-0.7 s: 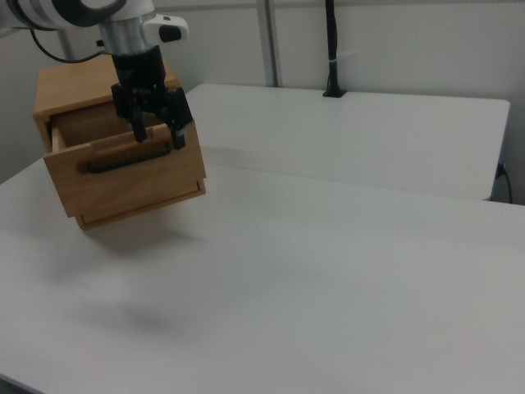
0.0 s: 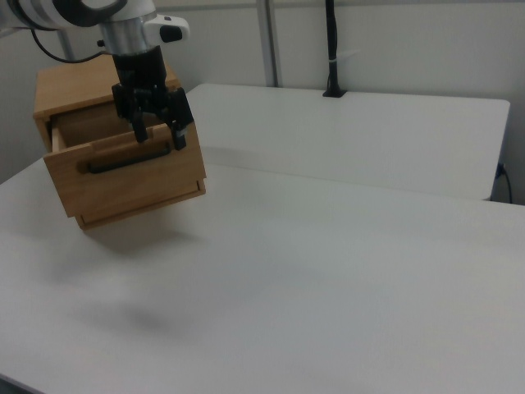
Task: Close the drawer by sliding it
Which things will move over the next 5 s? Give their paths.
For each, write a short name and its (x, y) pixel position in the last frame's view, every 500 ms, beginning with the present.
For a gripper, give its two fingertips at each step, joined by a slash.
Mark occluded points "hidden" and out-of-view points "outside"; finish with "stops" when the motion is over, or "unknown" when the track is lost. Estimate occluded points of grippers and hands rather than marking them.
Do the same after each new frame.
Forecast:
wooden drawer with black handle: (123, 155) (123, 155) (123, 155) (123, 155) (123, 155) (123, 155) (123, 155) (123, 155) (122, 152) (120, 145) (118, 138)
gripper: (181, 149)/(145, 142) (180, 152)/(144, 145) (179, 152)/(144, 145) (180, 152)/(145, 145) (173, 158)/(144, 145) (168, 167)/(147, 165) (143, 176)/(143, 176) (138, 193)/(138, 193) (144, 195)/(144, 195) (151, 190)/(151, 190) (139, 178)/(138, 178)

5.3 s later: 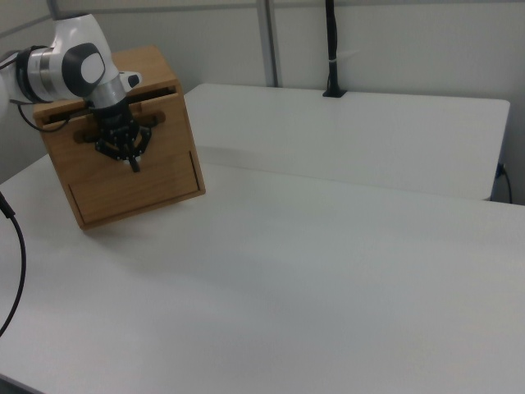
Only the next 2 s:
gripper: (138, 171)/(137, 171) (142, 166)/(141, 166) (136, 161)/(135, 161) (126, 155)/(123, 155) (175, 168)/(146, 163)

